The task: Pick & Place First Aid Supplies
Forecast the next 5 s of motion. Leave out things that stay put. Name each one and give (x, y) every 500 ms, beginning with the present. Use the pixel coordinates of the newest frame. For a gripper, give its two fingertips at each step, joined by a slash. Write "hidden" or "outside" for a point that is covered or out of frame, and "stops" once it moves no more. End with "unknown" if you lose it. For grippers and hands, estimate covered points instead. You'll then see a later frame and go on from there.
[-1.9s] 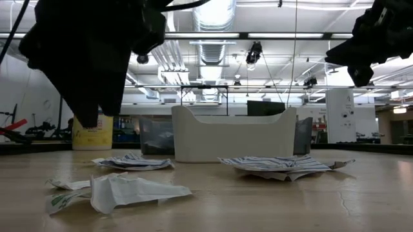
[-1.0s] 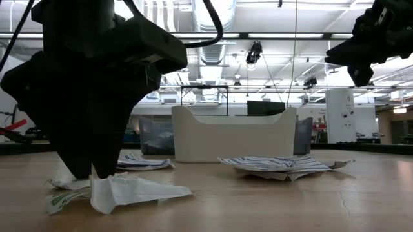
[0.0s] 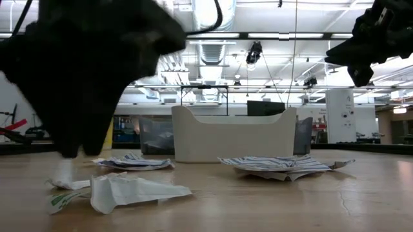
thin white paper strip: (84, 182) (84, 182) (50, 179) (32, 177) (35, 177) (35, 177) (50, 178) (59, 180) (78, 135) (132, 102) (194, 75)
robot's left gripper: (64, 161)/(88, 160) (75, 171)/(100, 170) (31, 185)/(52, 193) (19, 172)/(36, 181) (42, 156)/(61, 162) (54, 173)/(75, 179) (60, 185)/(73, 189) (76, 189)/(77, 189) (87, 154)/(87, 154) outside (257, 14)/(257, 14)

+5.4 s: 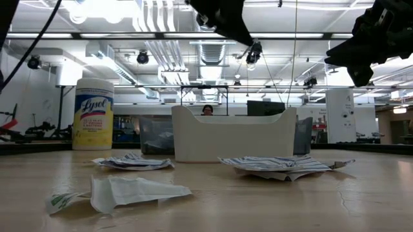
thin white paper strip: (244, 53) (246, 73) (248, 93) (250, 113) hidden hidden hidden hidden hidden hidden hidden
robot's left gripper: (252, 41)/(252, 41) (244, 59)/(244, 59) (253, 77)/(253, 77) (252, 108)/(252, 108) (253, 117)/(253, 117) (255, 117)/(255, 117) (257, 117)/(257, 117) (242, 89)/(244, 89) (183, 79)/(187, 78) (141, 85)/(145, 85) (102, 94)/(100, 96)

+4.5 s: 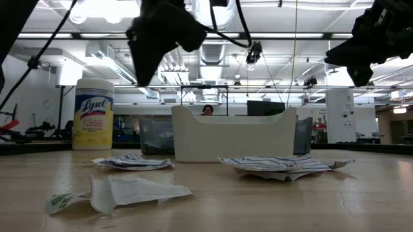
small white paper scrap: (99, 160) (99, 160) (99, 160) (99, 160) (99, 160) (99, 160) (99, 160) (100, 160) (99, 160) (99, 144) (128, 80)
robot's left gripper: (141, 85)/(145, 85) (102, 94)/(100, 96) (104, 106)/(106, 103) (108, 134)/(106, 136) (123, 133)/(121, 134) (115, 146)/(112, 148) (114, 160)/(111, 162) (112, 168)/(110, 171) (111, 170)/(111, 170) (108, 151)/(108, 151) (145, 70)/(145, 70)

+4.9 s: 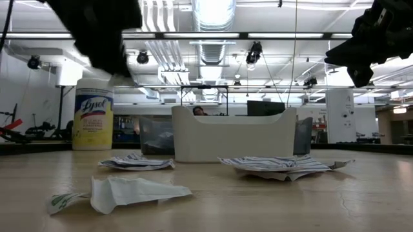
small white paper scrap: (121, 81) (158, 78) (196, 75) (234, 73) (253, 108) hidden hidden hidden hidden hidden hidden
robot's left gripper: (132, 91)/(132, 91) (188, 23)/(188, 23) (215, 31)/(215, 31) (236, 66)/(236, 66) (255, 98)/(255, 98) (257, 116)/(257, 116) (253, 119)/(253, 119) (253, 123)/(253, 123) (250, 126)/(252, 127) (235, 87)/(237, 86) (191, 66)/(192, 63)

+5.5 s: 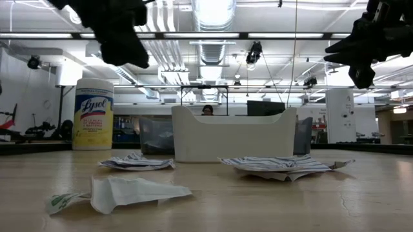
crumpled white wrapper: (132, 192) (132, 192) (132, 192) (132, 192) (132, 192) (132, 192) (132, 192) (132, 192) (135, 193) (149, 194) (170, 189)
green-printed bandage wrapper: (76, 200) (76, 200) (76, 200) (76, 200) (76, 200) (76, 200) (76, 200) (76, 200) (76, 200) (88, 197) (112, 188)
robot's left gripper: (148, 65)/(148, 58) (139, 69)/(137, 58) (120, 61)/(116, 47) (89, 46)/(83, 29) (92, 75)/(86, 57) (132, 98)/(135, 79) (166, 149)/(177, 142) (185, 153)/(199, 148) (174, 175)/(187, 174) (174, 202)/(184, 204) (200, 190)/(201, 190)
robot's right gripper: (325, 52)/(324, 58) (325, 53)/(324, 58) (325, 53)/(324, 58) (327, 59)/(326, 65) (327, 60)/(326, 65) (327, 60)/(326, 66) (329, 65)/(328, 71) stops

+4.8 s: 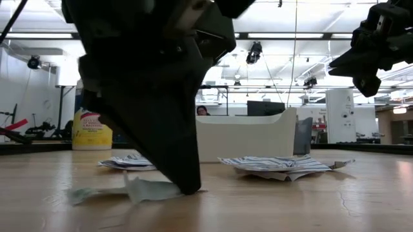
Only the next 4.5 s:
crumpled white wrapper: (159, 190) (187, 188) (266, 36) (309, 15) (293, 27) (281, 37) (278, 40) (276, 43) (273, 45) (272, 46)
green-printed bandage wrapper: (103, 193) (125, 182) stops
robot's left gripper: (183, 200)/(188, 201) (213, 176)/(213, 176) (285, 43)/(285, 43) (317, 4)/(317, 4) (295, 19)/(295, 19) (285, 27)/(285, 27) (281, 31)/(281, 31) (281, 31)/(281, 31) (279, 34)/(279, 34) (278, 34)/(278, 34)
robot's right gripper: (330, 67)/(329, 73) (330, 67)/(329, 72) (330, 65)/(329, 71) (330, 21)/(327, 27) (318, 38)/(314, 47) (297, 39)/(295, 53) (282, 40)/(281, 55) (265, 40)/(265, 52) (263, 43)/(264, 54) (264, 44)/(264, 50)

